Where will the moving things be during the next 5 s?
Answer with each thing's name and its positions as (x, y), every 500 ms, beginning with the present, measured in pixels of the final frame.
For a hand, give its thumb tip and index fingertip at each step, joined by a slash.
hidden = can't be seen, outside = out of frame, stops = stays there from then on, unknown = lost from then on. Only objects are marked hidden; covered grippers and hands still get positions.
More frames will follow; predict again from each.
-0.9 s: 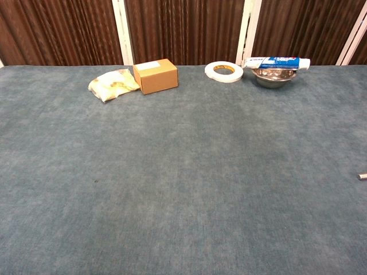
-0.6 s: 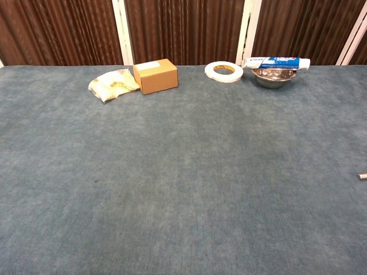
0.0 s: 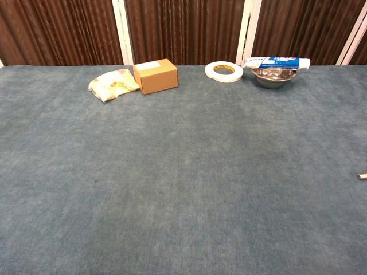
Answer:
small silver metal cylinder: (364, 176) (364, 176) (364, 176) (364, 176) (364, 176) (363, 175) (362, 171) (366, 167) hidden hidden hidden
robot hand with black fingers: outside outside outside (366, 177)/(360, 160) (365, 181)/(353, 164) (361, 180)/(349, 166) (360, 176)/(354, 168) (366, 174)/(365, 164) outside outside outside

